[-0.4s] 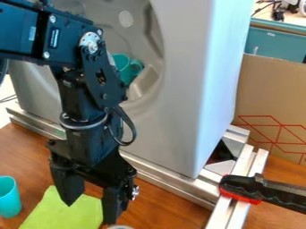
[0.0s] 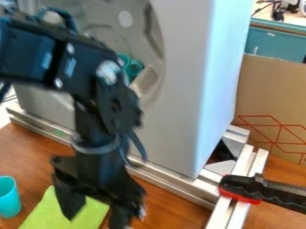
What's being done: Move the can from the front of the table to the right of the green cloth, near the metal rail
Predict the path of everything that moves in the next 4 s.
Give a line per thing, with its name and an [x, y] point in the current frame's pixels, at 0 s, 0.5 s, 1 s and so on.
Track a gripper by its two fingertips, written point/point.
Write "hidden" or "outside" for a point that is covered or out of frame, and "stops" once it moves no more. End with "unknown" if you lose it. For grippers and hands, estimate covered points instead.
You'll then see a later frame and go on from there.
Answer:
orange and white can: hidden hidden hidden hidden hidden [131, 220] [142, 196] stops
black robot gripper: [70, 220]/[116, 227] outside outside outside outside outside [107, 206]/[140, 222] [74, 208]/[112, 223] [20, 216]/[60, 227]

